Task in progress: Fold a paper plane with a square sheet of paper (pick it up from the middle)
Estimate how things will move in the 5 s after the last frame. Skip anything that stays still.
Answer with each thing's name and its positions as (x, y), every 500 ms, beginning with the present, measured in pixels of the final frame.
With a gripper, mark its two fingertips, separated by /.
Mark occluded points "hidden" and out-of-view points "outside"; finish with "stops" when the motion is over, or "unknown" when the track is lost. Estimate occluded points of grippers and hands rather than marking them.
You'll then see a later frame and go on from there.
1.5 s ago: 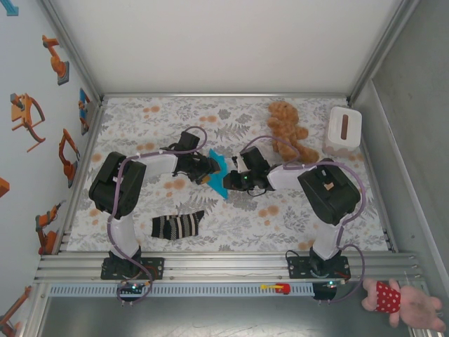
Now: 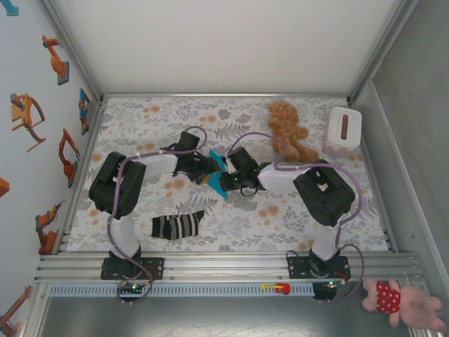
blue folded paper: (216, 173) (218, 175) (220, 177) (222, 179) (220, 182) stops
robot's left gripper: (210, 179)/(219, 173) (203, 183)/(211, 177) (202, 179)/(208, 175) (214, 182)/(217, 180) (213, 182)/(216, 180) (217, 179)/(221, 177) (224, 175)/(226, 174) stops
robot's right gripper: (221, 184)/(221, 184) (219, 186)/(219, 186) (223, 187)/(223, 187) (230, 189)/(230, 189) (226, 192)/(226, 192) (225, 192)/(225, 192) (226, 191)/(226, 191) (226, 192)/(229, 192) (229, 194)/(232, 195) (231, 198)/(233, 198) (232, 197)/(234, 197)

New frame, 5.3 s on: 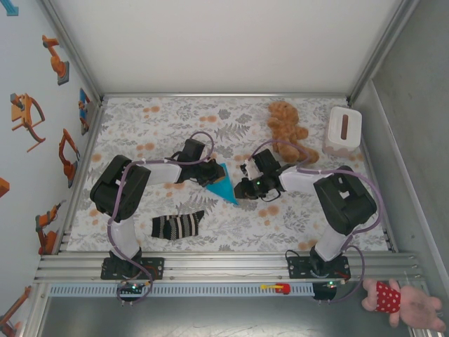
robot's right gripper: (234, 196)/(236, 196) (233, 198)/(235, 198) (233, 200)/(233, 200) (232, 201)/(232, 201) (232, 200)/(232, 200) (231, 200)/(232, 200) (231, 200)/(232, 200) (231, 200)/(232, 200) (231, 200)/(232, 200) (229, 190)/(231, 191) (221, 194)/(222, 194)

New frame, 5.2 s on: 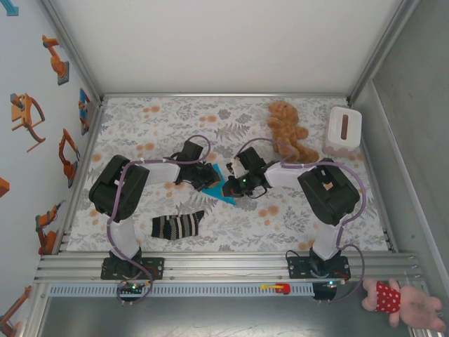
robot's right gripper: (222, 195)/(222, 195) (225, 199)/(225, 199) (231, 194)/(233, 194) (231, 199)/(233, 200) (232, 200)/(233, 200) (228, 191)/(228, 191) (224, 195)/(224, 195) (228, 202)/(229, 202) (237, 208)/(237, 208) (224, 189)/(225, 189) (225, 192)/(225, 192)

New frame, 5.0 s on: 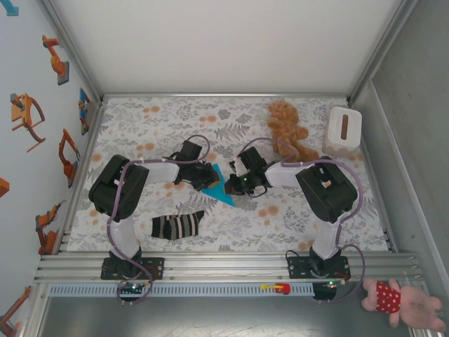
robot's left gripper: (218, 182)/(219, 181) (221, 185)/(223, 185) (213, 179)/(214, 178) (196, 164)/(197, 163) (207, 167)/(209, 166) (208, 173)/(210, 172) (208, 173)/(209, 172) (208, 173)/(209, 172) (208, 173)/(209, 173) (208, 172)/(210, 172) (200, 164)/(209, 159)
robot's right gripper: (225, 192)/(225, 192) (225, 192)/(225, 192) (226, 193)/(226, 193) (226, 193)/(226, 193) (225, 192)/(226, 192) (225, 191)/(225, 191) (215, 180)/(216, 180) (214, 183)/(214, 183) (221, 193)/(221, 193) (234, 204)/(235, 204) (222, 178)/(227, 179)

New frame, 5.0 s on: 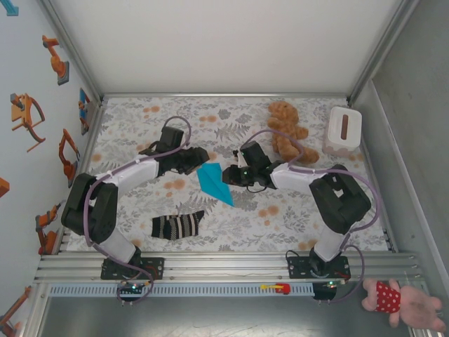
blue folded paper: (214, 183) (214, 183) (208, 179) (196, 174) (184, 168) (178, 164) (180, 163) (191, 169) (194, 175) (201, 177) (210, 177)
robot's left gripper: (200, 165)/(209, 160) (207, 177)/(214, 171) (215, 176)/(220, 172) (219, 171)/(220, 171) (201, 153)/(202, 153) (185, 149)/(186, 150) (195, 159)/(196, 159) (201, 167)/(205, 170) (213, 176)/(225, 177) (206, 178)/(220, 174) (186, 178)/(200, 171)
robot's right gripper: (222, 178)/(227, 179) (226, 176)/(231, 177) (228, 173)/(233, 175) (240, 162)/(245, 164) (248, 157)/(257, 160) (257, 159)/(266, 162) (264, 162)/(272, 165) (269, 162)/(277, 166) (269, 163)/(278, 167) (259, 164)/(278, 174) (247, 166)/(264, 176)

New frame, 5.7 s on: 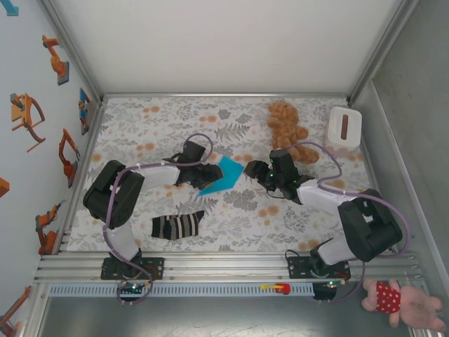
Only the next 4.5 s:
blue folded paper: (223, 176) (231, 177) (233, 177) (232, 177) (232, 176) (233, 174) (233, 172) stops
robot's left gripper: (213, 182)/(221, 178) (223, 185)/(227, 182) (223, 185)/(226, 182) (223, 184)/(225, 181) (223, 184)/(226, 181) (221, 183)/(225, 179) (216, 175)/(227, 173) (220, 178)/(232, 185) (224, 179)/(230, 186) (228, 183)/(230, 186)
robot's right gripper: (247, 169)/(257, 176) (243, 183)/(249, 189) (242, 186)/(246, 191) (239, 182)/(243, 187) (235, 179)/(238, 183) (236, 181)/(236, 181) (239, 177)/(239, 177) stops

